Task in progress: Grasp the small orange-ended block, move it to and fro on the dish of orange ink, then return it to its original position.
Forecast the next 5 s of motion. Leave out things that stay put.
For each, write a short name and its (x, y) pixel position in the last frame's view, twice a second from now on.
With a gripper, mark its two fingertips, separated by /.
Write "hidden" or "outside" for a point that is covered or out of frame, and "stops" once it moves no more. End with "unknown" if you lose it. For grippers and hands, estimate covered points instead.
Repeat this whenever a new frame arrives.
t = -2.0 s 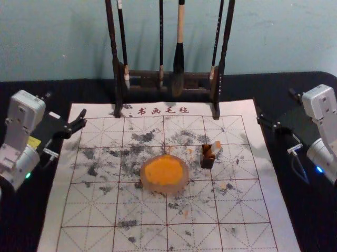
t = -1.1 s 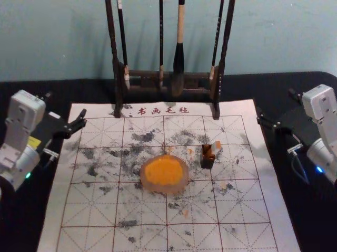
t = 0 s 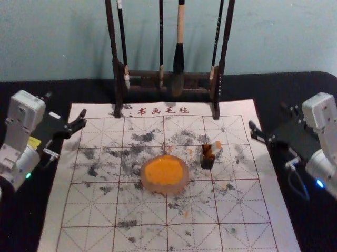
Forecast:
robot's right gripper: (251, 122)/(281, 104) (222, 163)/(249, 144) (203, 147)/(231, 135) (198, 143)/(225, 134) (196, 148)/(223, 139) (200, 148)/(229, 139) (201, 148)/(230, 139) (204, 147)/(227, 140) (211, 145)/(220, 142) (214, 144)/(218, 143) (214, 143)/(218, 142)

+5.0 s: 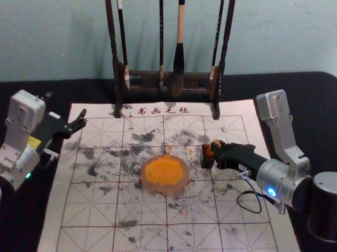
small orange-ended block: (212, 149) (204, 147) (195, 145) (185, 148) (176, 154) (169, 151) (168, 152) (167, 153) (166, 155) (168, 161) (171, 167)
robot's right gripper: (214, 143)/(218, 142) (219, 134)/(222, 132) (212, 121)/(215, 119) (188, 140)/(190, 137) (177, 149)/(178, 145) (168, 144)/(169, 140) (163, 146)/(164, 143) (162, 148)/(163, 145) (166, 147)/(167, 144) (173, 152)/(174, 149) (170, 161)/(170, 157)

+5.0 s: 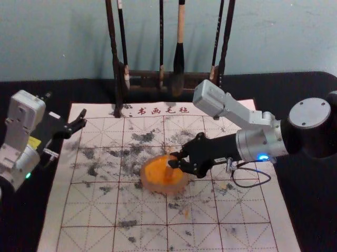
small orange-ended block: (171, 167) (163, 170) (160, 161) (164, 163) (168, 166) (167, 170) (160, 167) (161, 162) (165, 164) (169, 167) (166, 167)
robot's right gripper: (170, 161)/(170, 157) (162, 163)/(162, 159) (159, 154)/(160, 150) (167, 149)/(168, 146) (172, 155)/(173, 151) (167, 164)/(168, 160) (159, 160)/(160, 156) (162, 152)/(163, 148) (171, 149)/(172, 146) (173, 158)/(174, 154) (164, 163)/(165, 159)

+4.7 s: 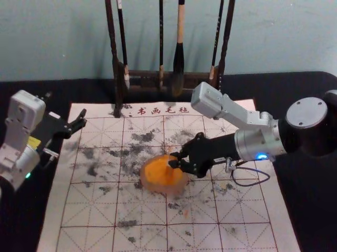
small orange-ended block: (171, 167) (163, 167) (160, 163) (164, 157) (172, 149) (184, 132) (212, 134) (215, 141) (213, 143) (212, 147) (211, 150)
robot's right gripper: (170, 162)/(171, 158) (160, 163)/(161, 159) (158, 156)/(159, 152) (164, 150)/(165, 146) (168, 145)/(169, 141) (186, 125)/(188, 122) (215, 127)/(217, 124) (218, 135)/(220, 132) (215, 135)/(218, 133) (214, 141)/(216, 138) (210, 145)/(213, 142)

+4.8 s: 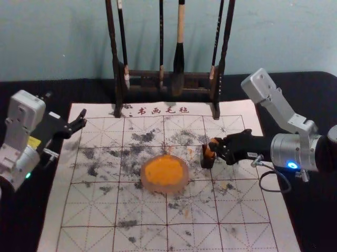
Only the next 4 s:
robot's right gripper: (211, 143)/(214, 141) (210, 145)/(212, 143) (208, 147)/(213, 141) (203, 151)/(217, 137) (201, 135)/(222, 116) (234, 112)/(263, 96) (235, 120)/(264, 105) stops

